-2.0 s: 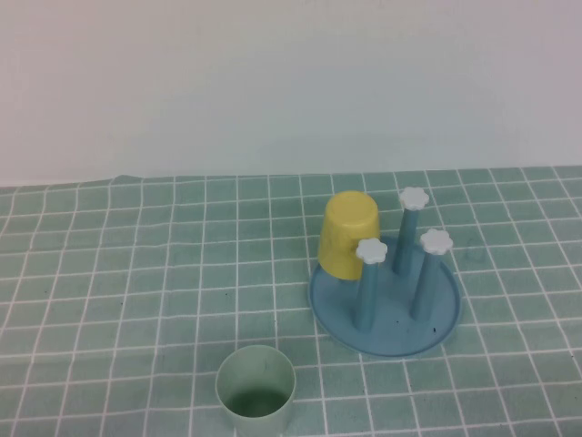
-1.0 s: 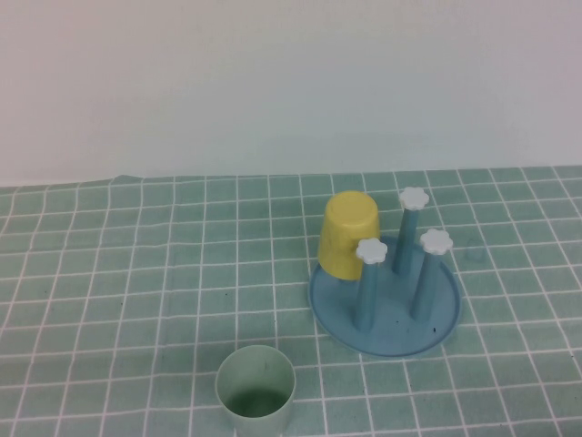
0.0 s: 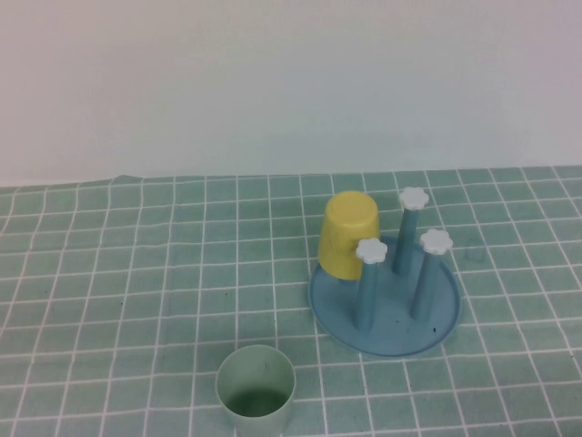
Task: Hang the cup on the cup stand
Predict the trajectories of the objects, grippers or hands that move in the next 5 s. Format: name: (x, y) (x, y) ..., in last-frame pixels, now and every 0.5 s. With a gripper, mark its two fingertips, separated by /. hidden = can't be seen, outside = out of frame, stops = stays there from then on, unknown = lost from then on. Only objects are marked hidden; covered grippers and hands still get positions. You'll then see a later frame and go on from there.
pale green cup: (256, 391) (256, 391) (256, 391) (256, 391) (256, 391) (256, 391) (256, 391) (256, 391) (256, 392) (256, 393) (282, 348)
robot's left gripper: outside (29, 318)/(29, 318) (104, 328)/(104, 328) (188, 324)/(188, 325) (225, 313)/(234, 327) (228, 335)/(242, 360) (232, 324)/(246, 348) (237, 334)/(250, 357) (241, 349)/(252, 367) (248, 364)/(254, 373) (268, 355)/(268, 356)

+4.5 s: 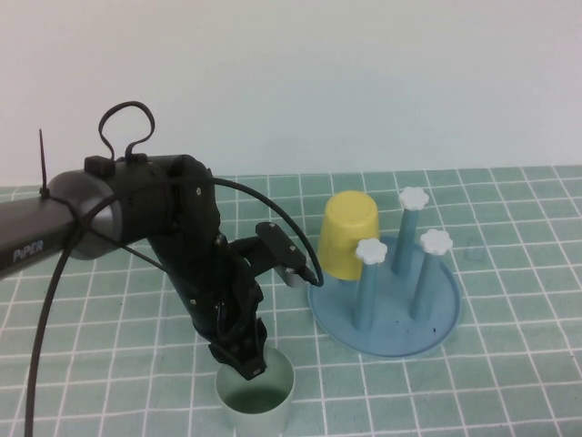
pale green cup: (256, 393) (282, 348) (309, 302) (326, 317) (339, 368) (363, 372) (382, 375) (383, 369) (340, 330) (290, 330) (339, 375)
robot's left gripper: (248, 364)/(254, 373) (268, 355)/(268, 356) (310, 260)/(310, 261) (309, 288)/(310, 289) (329, 346)/(330, 347) (349, 335)/(350, 336) (365, 342)/(365, 343) (364, 337)/(365, 338) (317, 305)/(318, 305) (280, 314)/(281, 315) (328, 356)/(328, 356)
robot's right gripper: outside outside outside outside outside outside outside outside (498, 424)/(512, 359) (441, 407)/(443, 322) (413, 401)/(422, 321)

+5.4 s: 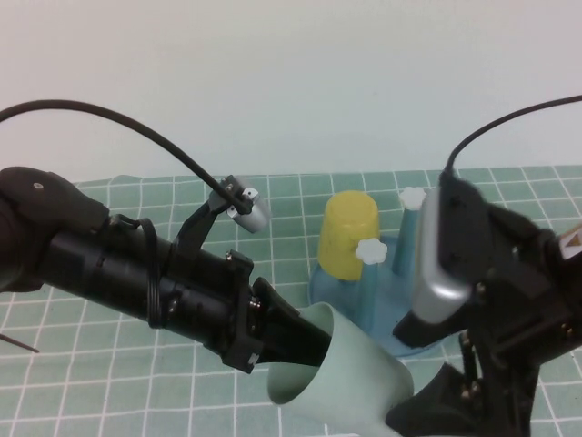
pale green cup: (338, 371) (337, 377) (335, 380) (336, 382) (344, 387) (342, 378) (329, 359) (330, 358) (330, 357) (336, 342) (339, 312)
robot's left gripper: (327, 351)/(327, 352) (326, 359)/(327, 359) (326, 360)/(326, 361) (318, 346)/(328, 362) (269, 285)/(284, 308) (270, 309)/(282, 342) (279, 367)/(286, 413) (308, 386)/(317, 426) (326, 400)/(327, 410) (330, 392)/(330, 394) (330, 356)/(331, 358)
robot's right gripper: (392, 420)/(397, 343) outside/(372, 367) outside/(357, 387) outside/(359, 389) outside/(368, 396) outside/(372, 391) (342, 429)/(352, 373) outside/(345, 390) outside/(339, 381) outside/(340, 369) (370, 401)/(387, 329)

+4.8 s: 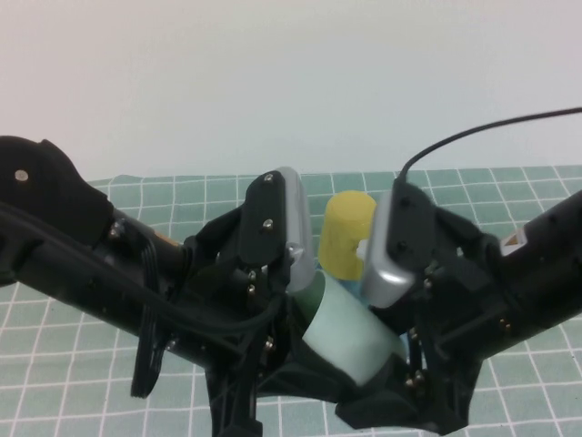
pale green cup: (341, 328) (337, 288) (333, 248) (352, 234) (386, 237) (417, 236) (427, 229) (434, 224) (436, 216) (433, 213) (448, 198)
robot's left gripper: (332, 373)/(333, 375) (343, 306)/(343, 307) (340, 285)/(341, 286) (335, 274)/(336, 275) (386, 289)/(387, 290) (430, 266)/(432, 267) (432, 263)/(433, 264) (445, 258)/(446, 259) (445, 258)/(446, 259) (443, 255)/(444, 257) (417, 231)/(441, 256)
robot's right gripper: (341, 418)/(351, 346) outside/(426, 377) (422, 295)/(472, 265) outside outside (555, 220)/(548, 295) (541, 200)/(524, 283) (516, 185)/(505, 272) (439, 170)/(441, 257) (436, 176)/(438, 246) (433, 174)/(440, 238)

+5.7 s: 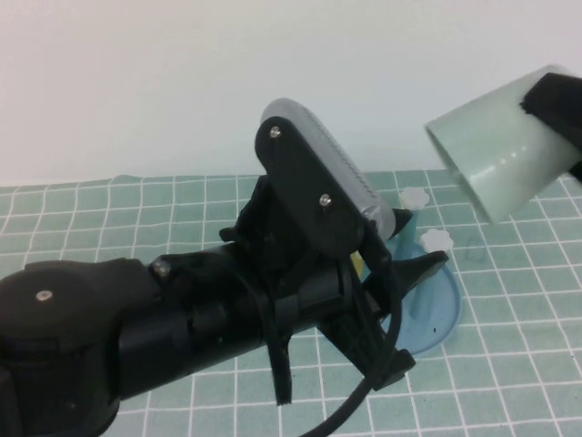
pale green cup: (509, 142) (548, 132) (571, 123) (576, 120) (577, 120) (536, 148) (465, 139) (435, 162) (429, 180) (425, 193) (421, 206)
robot's left gripper: (398, 223)/(428, 254) (325, 170)/(326, 170) (427, 268)/(428, 268) (381, 240)/(381, 240) (292, 184)/(292, 184) (168, 136)/(168, 136) (184, 231)/(184, 231) (206, 251)/(206, 251) (218, 264)/(218, 264) (223, 269)/(223, 269) (230, 275)/(230, 275)
robot's right gripper: (537, 95)/(559, 137) (575, 90)/outside outside outside outside (531, 126)/outside (433, 131)/(490, 109) (407, 149)/(459, 140) (400, 168)/(451, 155) (397, 168)/(457, 151) (541, 84)/(542, 84)

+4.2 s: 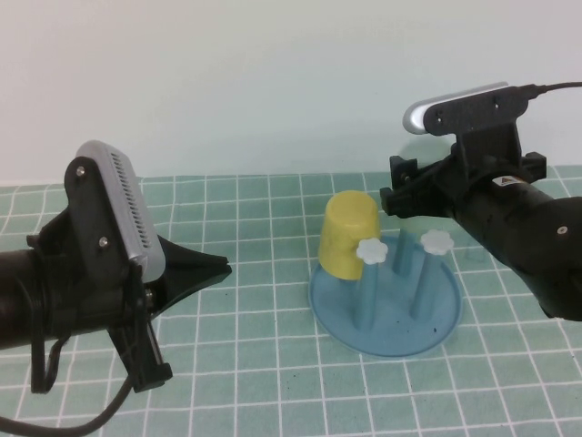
pale green cup: (427, 186) (423, 199) (419, 212) (416, 219) stops
robot's left gripper: (222, 268)/(222, 268) (226, 273)/(226, 273) (235, 275)/(235, 275) (244, 238)/(244, 238) (244, 217)/(244, 217) (241, 217)/(241, 217) (38, 111)/(38, 111) outside outside outside outside
robot's right gripper: (395, 169)/(455, 154) (432, 135)/(463, 125) outside outside outside stops

